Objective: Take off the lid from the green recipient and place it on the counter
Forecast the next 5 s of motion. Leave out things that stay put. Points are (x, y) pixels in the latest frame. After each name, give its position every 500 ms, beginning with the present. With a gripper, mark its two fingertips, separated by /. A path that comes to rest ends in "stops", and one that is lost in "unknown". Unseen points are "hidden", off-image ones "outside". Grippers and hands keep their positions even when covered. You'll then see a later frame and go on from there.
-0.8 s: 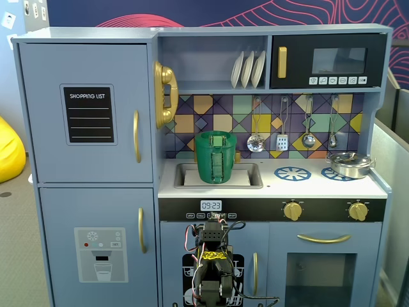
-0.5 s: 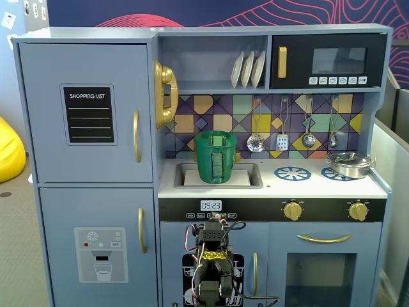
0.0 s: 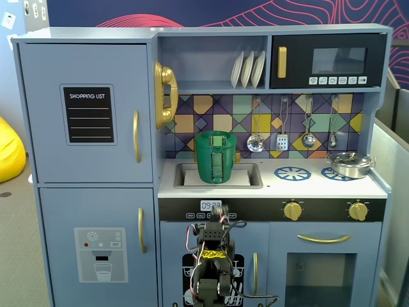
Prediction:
green plastic lid: (215, 139) (215, 139) (215, 139) (215, 139) (215, 139) (215, 139) (215, 136) (225, 137) (252, 149) (279, 161) (290, 169)
black robot gripper: (213, 234)/(218, 234) (212, 191)/(220, 191) (211, 158)/(223, 158) (211, 146)/(229, 146) (212, 142)/(230, 142) (212, 141)/(227, 141) (211, 140)/(223, 138) (220, 141)/(232, 140) (244, 153)/(256, 152) (268, 164)/(280, 163) (269, 172)/(280, 172)

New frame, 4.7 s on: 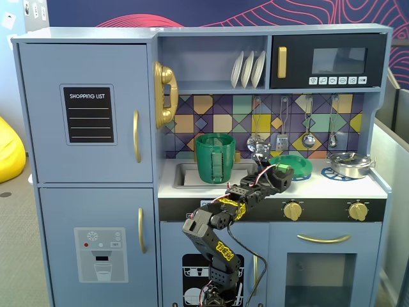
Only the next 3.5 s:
green plastic lid: (290, 166) (289, 171) (288, 175) (287, 180) stops
black robot gripper: (277, 169)/(289, 168) (263, 175)/(273, 175) (248, 181)/(257, 182) (234, 187)/(241, 189) (217, 222)/(222, 223) (213, 237)/(217, 237) stops

